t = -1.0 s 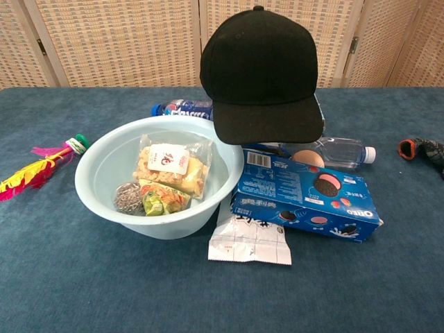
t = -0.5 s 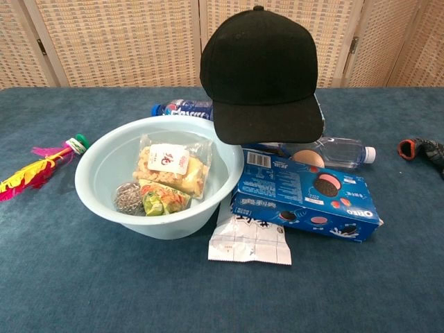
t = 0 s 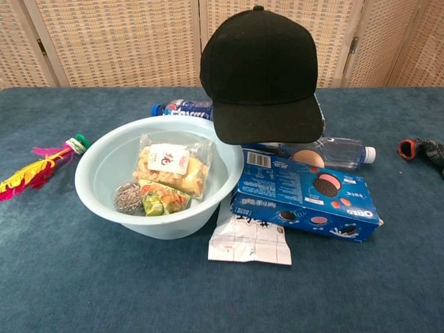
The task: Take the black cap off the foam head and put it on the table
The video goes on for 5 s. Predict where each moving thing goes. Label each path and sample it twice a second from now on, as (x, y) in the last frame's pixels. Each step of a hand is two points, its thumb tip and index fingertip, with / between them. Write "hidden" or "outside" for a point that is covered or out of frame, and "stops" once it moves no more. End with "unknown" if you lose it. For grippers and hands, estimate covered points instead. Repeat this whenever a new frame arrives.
black baseball cap: (262, 76) (262, 76) (262, 76) (262, 76) (262, 76) (262, 76) (266, 74) (267, 73) (265, 66) (265, 61) (266, 53)
robot hand: outside (68, 130)/(101, 89) (138, 129)/(167, 91) (189, 138)/(216, 102) (212, 147)/(239, 113) (228, 146)/(252, 111) (243, 145)/(266, 108) (248, 144)/(268, 106) (242, 130)/(261, 96) (233, 110)/(250, 89) (230, 85)/(238, 73)

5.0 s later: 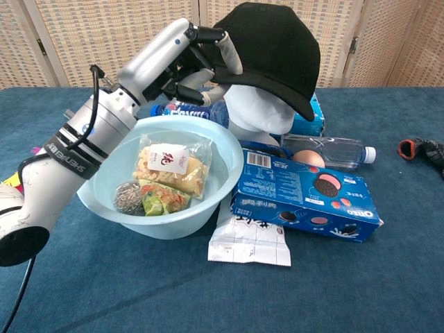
black baseball cap: (266, 53) (264, 43) (267, 25) (256, 9) (194, 7) (119, 24) (86, 69) (77, 100) (67, 114) (60, 126) (55, 129)
robot hand: (230, 85)/(238, 73) (225, 49)/(230, 38) (243, 5)/(241, 0) outside outside outside (48, 22)/(39, 12) (27, 80)/(25, 67) (8, 121)/(11, 109) (1, 148)/(4, 127) (0, 153)/(8, 102)

